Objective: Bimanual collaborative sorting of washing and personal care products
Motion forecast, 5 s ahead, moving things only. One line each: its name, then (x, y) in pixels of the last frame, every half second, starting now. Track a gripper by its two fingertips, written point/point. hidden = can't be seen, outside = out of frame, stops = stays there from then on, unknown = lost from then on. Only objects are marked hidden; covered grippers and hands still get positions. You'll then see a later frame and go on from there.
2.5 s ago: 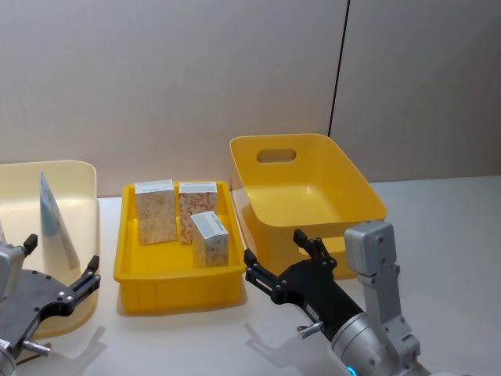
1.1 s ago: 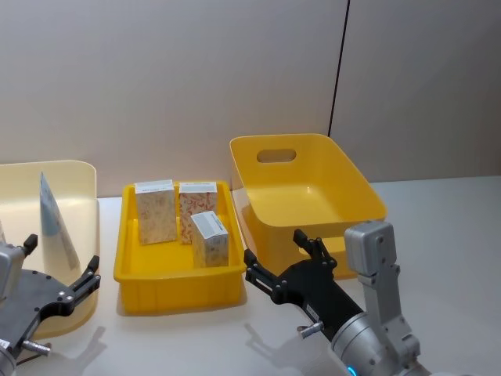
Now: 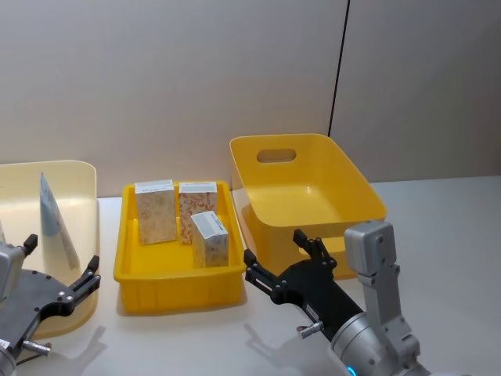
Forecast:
small patterned soap box: (210, 239) (210, 239) (210, 239) (210, 239) (210, 239) (210, 239) (209, 239) (207, 238) (205, 238) (204, 218) (200, 168)
robot's right gripper: (247, 255)/(295, 234) (234, 253)/(283, 233) (219, 254)/(269, 237) (200, 255)/(250, 238) (190, 245)/(240, 226) (189, 244)/(237, 224) (184, 239)/(232, 222) (183, 234)/(223, 222) (191, 230)/(212, 224) (190, 228)/(211, 222) (178, 187)/(199, 180)

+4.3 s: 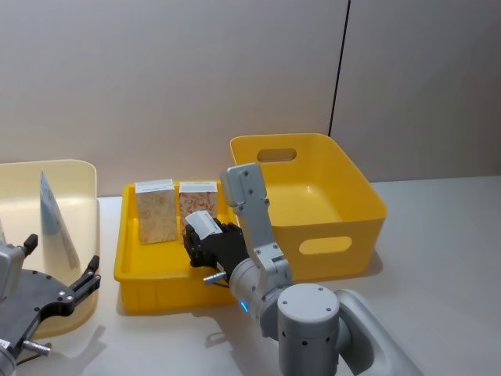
small patterned soap box: (205, 238) (201, 188) (198, 138) (202, 97) (239, 94) (276, 92) (290, 117) (275, 184) (264, 207) (261, 209) (260, 208)
robot's right gripper: (191, 230)/(212, 224) (185, 209)/(206, 202) (169, 150)/(191, 144) (184, 64)/(208, 58) (248, 20)/(273, 16) (279, 44)/(302, 41) (279, 91)/(299, 88) (263, 154)/(284, 150) (245, 188)/(284, 181) (243, 188)/(285, 181) (255, 154)/(298, 149)

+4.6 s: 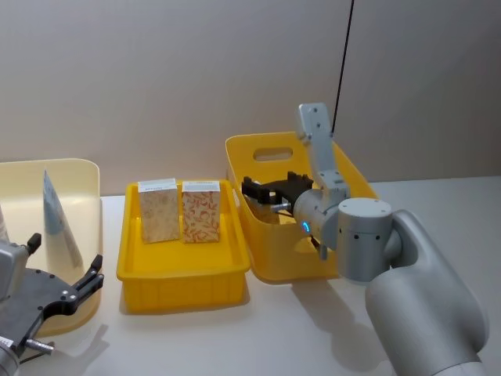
blue and white cleanser tube: (59, 233) (59, 233) (59, 233) (59, 233) (59, 233) (59, 233) (59, 233) (59, 233) (58, 233) (53, 232) (45, 230)
robot's left gripper: (31, 233)/(91, 255) (31, 233)/(91, 255) (30, 233)/(90, 255) (13, 216)/(74, 237) (7, 203)/(67, 226) (39, 209)/(91, 231) (35, 212)/(86, 235) (36, 211)/(84, 235) (29, 200)/(78, 225) (16, 195)/(65, 219) (23, 198)/(52, 212)
robot's right gripper: (244, 184)/(286, 176) (259, 148)/(303, 143) (292, 106)/(338, 107) (317, 83)/(364, 87) (326, 76)/(374, 82) (329, 74)/(377, 81) stops

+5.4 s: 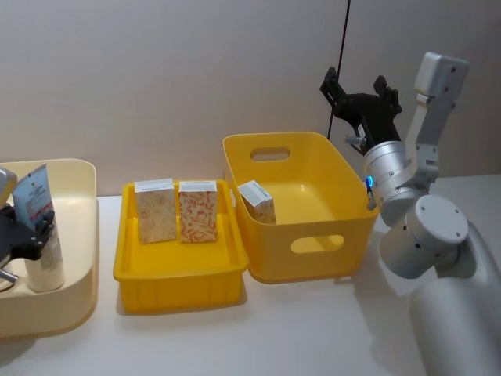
blue and white cleanser tube: (40, 227) (33, 215) (24, 189) (29, 150) (52, 110) (73, 84) (81, 74) (83, 71) (81, 70) stops
robot's left gripper: (26, 200)/(46, 210) (27, 200)/(42, 208) (15, 167)/(28, 173) (17, 124)/(31, 131) (36, 80)/(49, 87) (56, 54)/(69, 61) (64, 44)/(76, 51) (67, 41)/(78, 48) stops
robot's right gripper: (330, 73)/(378, 80) (330, 73)/(378, 80) (330, 73)/(378, 80) (330, 73)/(378, 80) (330, 73)/(378, 80) (330, 73)/(378, 80) (330, 73)/(378, 80) (330, 73)/(378, 80) (311, 71)/(358, 75) (269, 74)/(313, 71) (235, 87)/(276, 76)

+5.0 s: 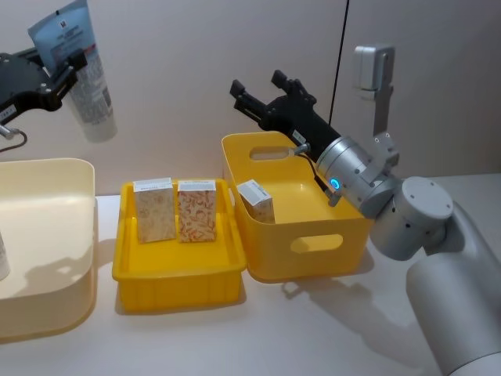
blue and white cleanser tube: (78, 70) (92, 75) (106, 81) (116, 84) (119, 86) (121, 87) (121, 87) (122, 87) stops
robot's left gripper: (67, 39)/(78, 46) (76, 41)/(86, 48) (100, 49)/(110, 57) (112, 53)/(122, 61) (116, 54)/(125, 62) stops
robot's right gripper: (235, 87)/(276, 76) (216, 101)/(253, 83) (191, 127)/(228, 101) (156, 165)/(190, 130) (143, 155)/(183, 123) (130, 140)/(175, 114) (123, 146)/(167, 118) (117, 138)/(163, 112) (106, 127)/(155, 103) (96, 118)/(147, 95) (99, 112)/(138, 95)

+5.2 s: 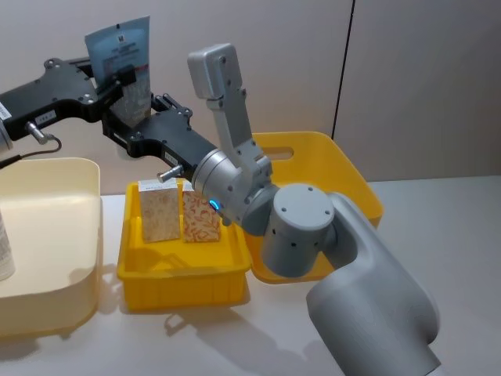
blue and white cleanser tube: (125, 87) (125, 87) (134, 84) (145, 79) (157, 75) (230, 70) (290, 82) (320, 108) (332, 183) (333, 201) (333, 201)
robot's left gripper: (117, 55)/(126, 63) (117, 55)/(126, 63) (116, 53)/(130, 65) (109, 45)/(140, 72) (104, 42)/(142, 76) stops
robot's right gripper: (99, 111)/(136, 95) (101, 110)/(133, 95) (101, 109)/(130, 96) (105, 108)/(128, 97) (140, 91)/(162, 82) (219, 80)/(240, 72) (280, 90)/(300, 85) (311, 120)/(331, 117) (311, 134)/(351, 127) (311, 138)/(356, 131) (313, 139)/(358, 132)

